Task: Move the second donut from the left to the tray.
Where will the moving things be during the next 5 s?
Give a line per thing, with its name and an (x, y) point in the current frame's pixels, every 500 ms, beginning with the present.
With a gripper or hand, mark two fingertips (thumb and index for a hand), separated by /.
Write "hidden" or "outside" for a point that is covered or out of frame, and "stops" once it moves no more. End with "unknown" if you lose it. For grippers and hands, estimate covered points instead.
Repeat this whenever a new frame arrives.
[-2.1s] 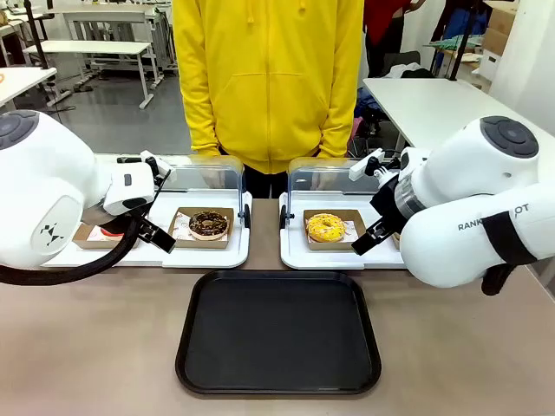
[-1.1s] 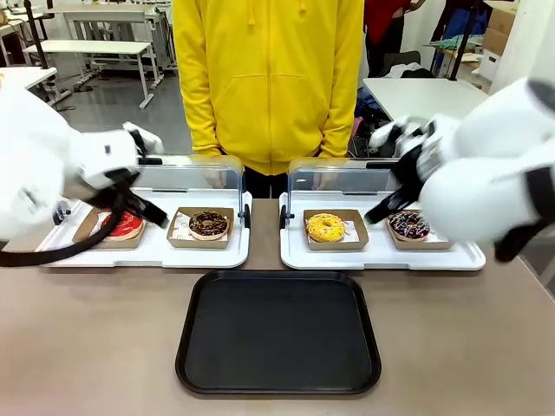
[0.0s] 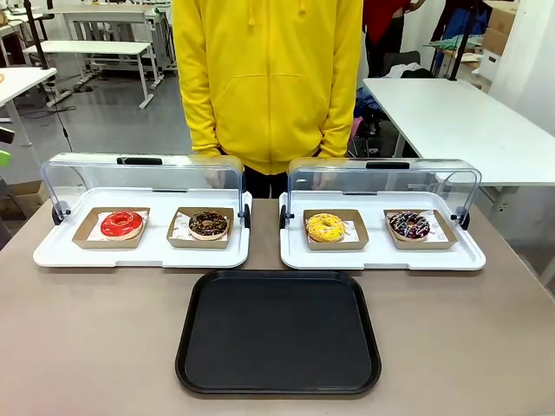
left gripper: (10, 159)/(14, 137) (16, 156)/(20, 134) (23, 154)/(26, 132) (28, 152)/(31, 130) stops

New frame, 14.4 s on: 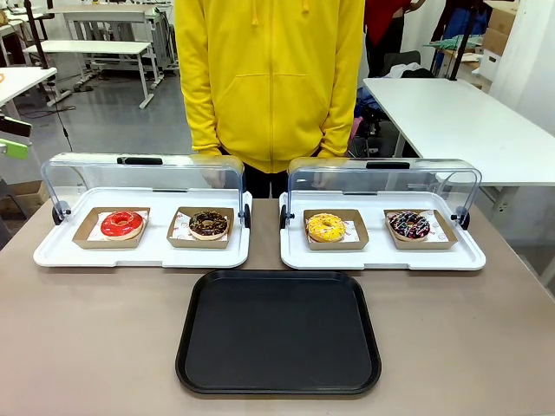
hand on the left: (224, 185)/(219, 191) (225, 185)/(219, 191) (225, 185)/(219, 191) (225, 185)/(219, 191) (225, 185)/(219, 191) (224, 175)/(221, 183) (224, 159)/(223, 170) (223, 144)/(226, 158) (218, 138)/(222, 157) (212, 136)/(216, 159) (207, 133)/(210, 162)
hand on the right: (312, 184)/(317, 190) (312, 184)/(317, 190) (312, 184)/(317, 190) (313, 184)/(317, 190) (313, 184)/(317, 190) (313, 184)/(317, 190) (312, 184)/(316, 190) (311, 184)/(315, 190) (306, 184)/(310, 190) (301, 184)/(305, 190) (295, 184)/(299, 191)

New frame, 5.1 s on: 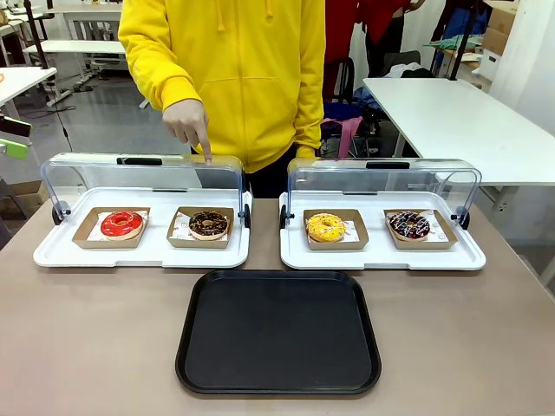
left gripper: (28, 152)/(31, 130) (37, 147)/(40, 123) (99, 157)/(104, 128) (141, 184)/(148, 152) (161, 219)/(171, 188) (174, 240)/(184, 209) (175, 241)/(184, 211) (176, 244)/(184, 216) (177, 248)/(185, 220) (175, 251)/(183, 224) (174, 253)/(182, 228)
hand on the right: (294, 184)/(298, 191) (314, 184)/(318, 190) (329, 184)/(333, 190) (333, 184)/(337, 191) (330, 184)/(334, 191) stops

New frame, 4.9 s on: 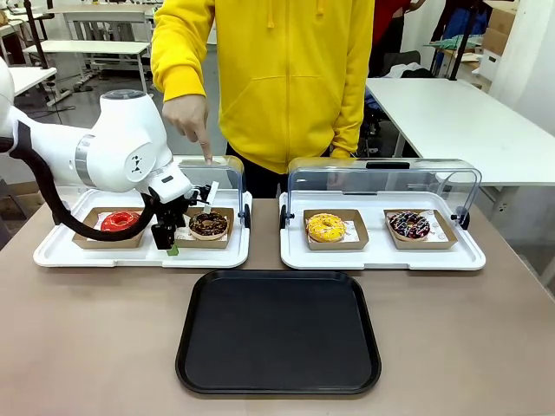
chocolate sprinkle donut in paper box: (201, 227) (201, 227) (203, 226) (204, 224) (203, 224) (199, 220) (194, 214) (201, 229) (232, 248) (261, 275) (280, 297)
left gripper: (173, 254)/(182, 227) (177, 251)/(183, 233) (180, 247)/(184, 235) (181, 245)/(183, 235) (180, 244)/(182, 234) (174, 237)/(177, 228) (168, 235)/(170, 226) (175, 257)/(178, 246) (206, 278)/(208, 267) (236, 306)/(237, 294) (255, 328)/(257, 316)
hand on the left: (206, 127)/(210, 162) (206, 127)/(210, 162) (206, 127)/(210, 162) (208, 128)/(210, 155) (211, 130)/(209, 144) (222, 169)/(214, 179) (229, 184)/(224, 191) stops

